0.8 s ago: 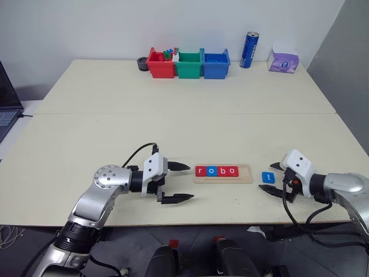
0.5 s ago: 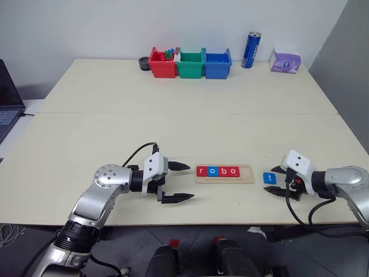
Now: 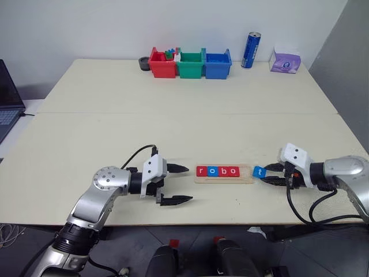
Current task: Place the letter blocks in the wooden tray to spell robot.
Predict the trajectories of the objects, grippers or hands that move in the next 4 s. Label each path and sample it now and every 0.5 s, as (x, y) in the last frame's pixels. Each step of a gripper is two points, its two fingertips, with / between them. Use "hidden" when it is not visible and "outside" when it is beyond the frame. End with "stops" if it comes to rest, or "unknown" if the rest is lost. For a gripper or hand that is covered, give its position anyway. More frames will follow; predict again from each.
blue letter t block: (259, 172) (247, 170) stops
left gripper: (189, 170)/(193, 197) (188, 170)/(192, 197) (187, 170)/(191, 197) (187, 170)/(191, 197) (187, 169)/(191, 197) (187, 169)/(191, 196) (187, 168)/(191, 196) (185, 171)/(189, 198) (182, 169)/(186, 196)
right gripper: (264, 168)/(260, 178) (250, 165)/(249, 176) (251, 166)/(250, 177) (250, 163)/(249, 179) (246, 159)/(246, 177) (240, 162)/(240, 169) (239, 166)/(239, 167) (257, 166)/(257, 168) (254, 171)/(254, 173)

